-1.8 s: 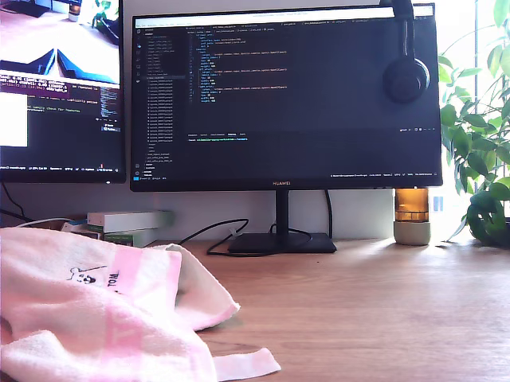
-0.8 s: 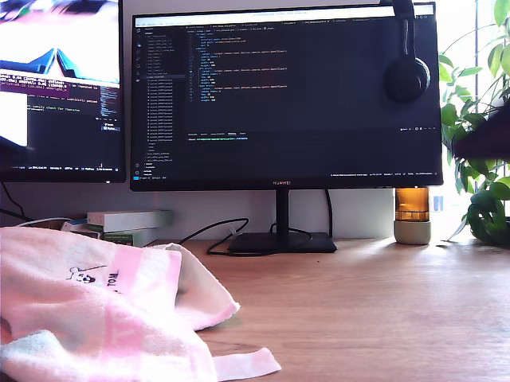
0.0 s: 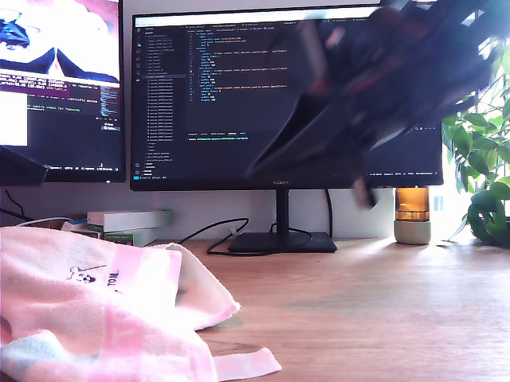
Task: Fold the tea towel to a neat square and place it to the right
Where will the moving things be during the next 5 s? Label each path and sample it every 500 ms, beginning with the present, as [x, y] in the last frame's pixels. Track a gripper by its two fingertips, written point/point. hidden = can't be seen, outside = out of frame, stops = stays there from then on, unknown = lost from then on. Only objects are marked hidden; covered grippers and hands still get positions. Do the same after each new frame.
pink patterned tea towel: [104, 306] [104, 306] [104, 306] [104, 307] [104, 308] [102, 308] [100, 308] [100, 296] [100, 289] [102, 292] [104, 293]
left gripper: [47, 169]/[41, 184] [46, 178]/[40, 192] [46, 187]/[39, 201] [45, 190]/[39, 205] [45, 190]/[39, 205] [45, 190]/[39, 205] [45, 190]/[39, 205] [46, 189]/[40, 203] [64, 194]/[59, 208] [108, 210]/[104, 223] [227, 236]/[218, 246]
right gripper: [245, 174]/[251, 177] [214, 196]/[224, 207] [183, 219]/[198, 236] [170, 235]/[187, 255] [170, 248]/[187, 265] [163, 256]/[179, 270] [151, 260]/[164, 271] [140, 222]/[150, 230] [137, 202]/[145, 208] [143, 209]/[151, 215] [150, 210]/[157, 215]

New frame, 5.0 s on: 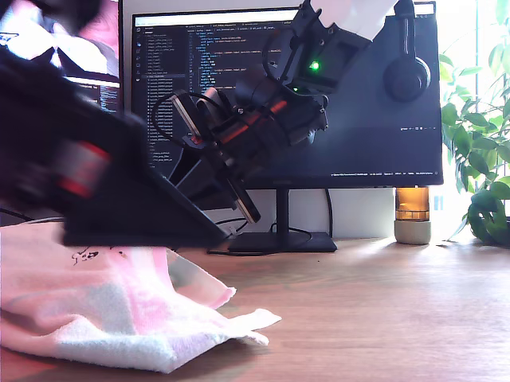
pink patterned tea towel: [104, 293] [106, 292] [110, 291] [105, 277] [94, 245] [82, 212] [90, 197] [110, 179] [132, 180] [149, 205] [193, 184]
left gripper: [227, 236]/[218, 246] [236, 315]/[229, 325] [248, 348]/[241, 360] [215, 300]/[208, 311] [148, 199]/[142, 210] [82, 98]/[75, 109] [54, 65]/[48, 75] [60, 26]/[55, 35] [86, 39]/[80, 47] [127, 95]/[122, 103] [169, 57]/[164, 64]
right gripper: [150, 210]/[157, 215] [156, 210]/[163, 215] [165, 210]/[171, 215] [172, 205]/[178, 209] [191, 191]/[196, 194] [209, 177]/[214, 179] [222, 147]/[227, 150] [233, 112]/[237, 116] [240, 90]/[245, 95] [263, 96]/[268, 102] [283, 42]/[287, 45]

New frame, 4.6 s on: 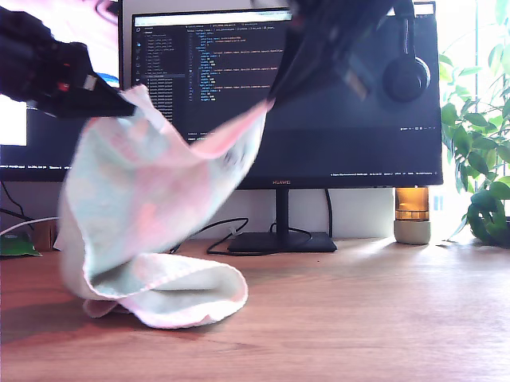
pink patterned tea towel: [151, 211] [204, 177] [243, 166] [250, 158] [256, 150] [257, 167] [247, 201] [218, 173] [217, 141] [228, 154] [238, 172]
left gripper: [135, 107]/[131, 115] [177, 44]/[172, 51] [207, 10]/[202, 17] [222, 6]/[218, 10] [237, 2]/[233, 3] [235, 0]/[231, 0] [223, 18]/[218, 21] [213, 17]/[209, 20] [208, 0]/[204, 0] [208, 5]/[204, 10] [222, 39]/[218, 46]
right gripper: [269, 99]/[273, 104] [286, 28]/[291, 30] [304, 0]/[309, 0] [321, 0]/[326, 0] [338, 0]/[342, 0] [316, 1]/[321, 3] [273, 32]/[278, 35] [257, 28]/[262, 29] [261, 0]/[266, 0] [274, 16]/[279, 18] [294, 36]/[299, 38]

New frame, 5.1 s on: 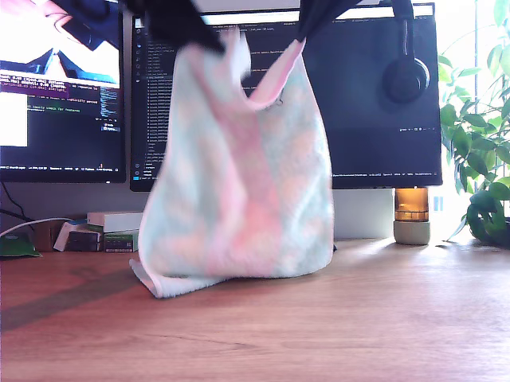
pink patterned tea towel: [241, 175] [247, 192] [262, 186] [280, 196] [284, 230] [277, 252] [269, 267] [219, 271] [223, 275] [225, 272] [221, 288]
left gripper: [226, 48]/[222, 54] [206, 72]/[202, 79] [225, 74]/[219, 82] [255, 61]/[246, 73] [258, 88]/[244, 102] [249, 103]/[237, 115] [240, 112]/[231, 121] [167, 138]/[160, 146] [182, 169]/[176, 175] [169, 166]/[162, 171] [173, 193]/[166, 198]
right gripper: [298, 40]/[304, 41] [324, 77]/[329, 79] [375, 49]/[382, 51] [454, 86]/[463, 89] [501, 95]/[502, 100] [479, 131]/[484, 135] [448, 165]/[458, 168] [347, 198]/[355, 200] [363, 181]/[371, 184] [350, 154]/[357, 155] [333, 197]/[341, 199]

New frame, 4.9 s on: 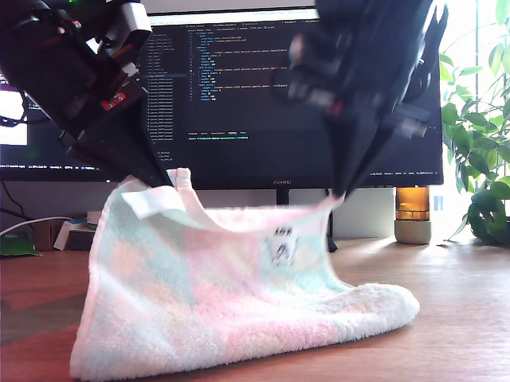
pink patterned tea towel: [220, 286] [223, 296] [220, 300] [214, 303] [195, 301] [182, 298] [170, 295] [157, 292] [146, 289] [134, 286] [127, 285]
left gripper: [174, 187]/[167, 192] [169, 217]/[162, 221] [162, 224]/[155, 230] [154, 233]/[148, 240] [142, 247]/[136, 254] [134, 241]/[129, 248] [127, 235]/[122, 242] [120, 230]/[116, 236] [117, 225]/[113, 231] [114, 220]/[109, 227] [112, 216]/[108, 223]
right gripper: [335, 196]/[343, 197] [322, 204]/[329, 205] [308, 216]/[315, 217] [294, 231]/[300, 232] [280, 255]/[285, 255] [271, 238]/[281, 239] [263, 221]/[276, 223] [249, 212]/[265, 214] [216, 234]/[227, 236] [182, 255]/[189, 258] [161, 261]/[166, 265]

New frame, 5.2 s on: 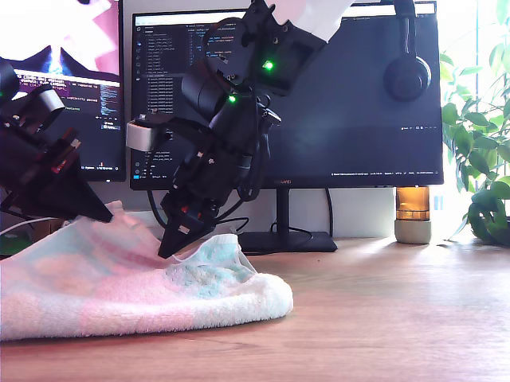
pink patterned tea towel: [127, 285] [127, 284] [127, 279] [123, 283] [119, 286] [114, 285] [110, 284] [108, 286] stops
left gripper: [113, 215]/[108, 223] [112, 216]/[108, 223] [96, 224]/[89, 230] [89, 229]/[82, 234] [82, 233]/[74, 238] [75, 231]/[68, 235] [69, 228]/[62, 233] [71, 220]/[65, 226] [76, 193]/[71, 199] [73, 158]/[68, 165] [86, 213]/[80, 219]
right gripper: [159, 255]/[166, 258] [169, 248]/[175, 251] [151, 219]/[157, 222] [157, 237]/[163, 240] [160, 255]/[167, 258] [153, 271]/[160, 274] [145, 286]/[153, 290] [144, 285]/[154, 288] [146, 285]/[155, 288] [163, 273]/[171, 276] [199, 228]/[206, 232]

